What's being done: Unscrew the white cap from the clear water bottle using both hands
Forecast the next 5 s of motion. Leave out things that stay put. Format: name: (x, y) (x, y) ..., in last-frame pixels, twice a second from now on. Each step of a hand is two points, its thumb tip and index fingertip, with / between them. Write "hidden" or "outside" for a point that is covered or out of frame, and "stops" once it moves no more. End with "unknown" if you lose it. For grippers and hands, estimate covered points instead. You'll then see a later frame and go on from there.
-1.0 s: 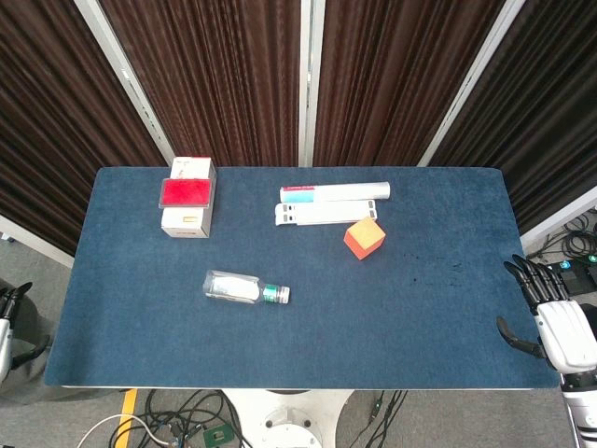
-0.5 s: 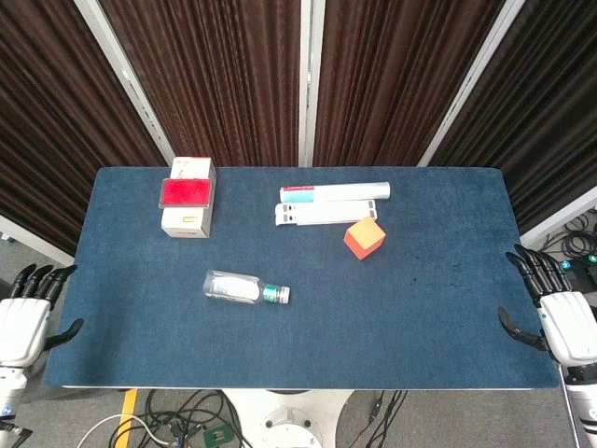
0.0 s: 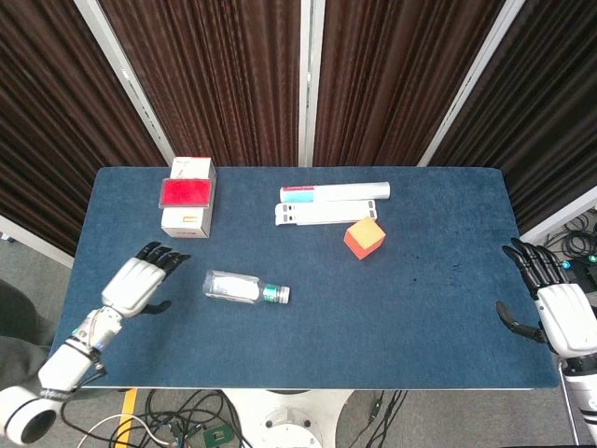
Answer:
clear water bottle: (242, 287) (242, 287) (242, 287) (249, 291) (263, 293) (281, 294) (285, 293) (286, 293) stops
white bottle cap: (285, 295) (285, 295) (285, 295) (292, 291) (306, 288) (324, 288) (329, 288) (332, 289) (333, 289) (334, 287) (335, 284)
left robot hand: (171, 302)/(190, 257) (215, 306)/(239, 262) (225, 303)/(243, 267) (238, 304)/(248, 274) (256, 309)/(262, 276) (274, 311)/(279, 277) (278, 309)/(284, 276) (280, 309)/(285, 275) stops
right robot hand: (497, 301)/(502, 246) (495, 302)/(500, 247) (495, 303)/(499, 249) (471, 306)/(468, 251) (406, 310)/(385, 259) (363, 316)/(335, 268) (361, 320)/(333, 272) (360, 324)/(331, 276) (359, 327)/(328, 281) (357, 324)/(328, 280) (351, 304)/(325, 268)

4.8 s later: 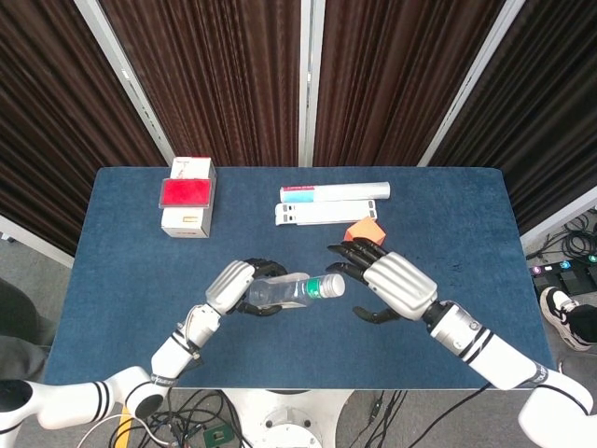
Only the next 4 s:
clear water bottle: (289, 291) (289, 288) (289, 287) (288, 286) (288, 286) (267, 283) (244, 279) (234, 278) (234, 278)
white bottle cap: (335, 286) (335, 282) (335, 280) (334, 278) (337, 273) (354, 273) (361, 283) (346, 293) (335, 291)
left robot hand: (282, 307)/(287, 273) (282, 305)/(287, 272) (281, 304)/(287, 270) (280, 303)/(286, 269) (279, 302)/(285, 269) (255, 298)/(262, 268) (225, 295)/(236, 255) (178, 294)/(184, 240) (134, 287)/(127, 232)
right robot hand: (354, 309)/(326, 270) (346, 296)/(324, 265) (344, 293)/(323, 265) (340, 288)/(324, 266) (342, 283)/(327, 260) (359, 284)/(346, 260) (365, 293)/(352, 272) (353, 301)/(338, 282) (356, 290)/(337, 259)

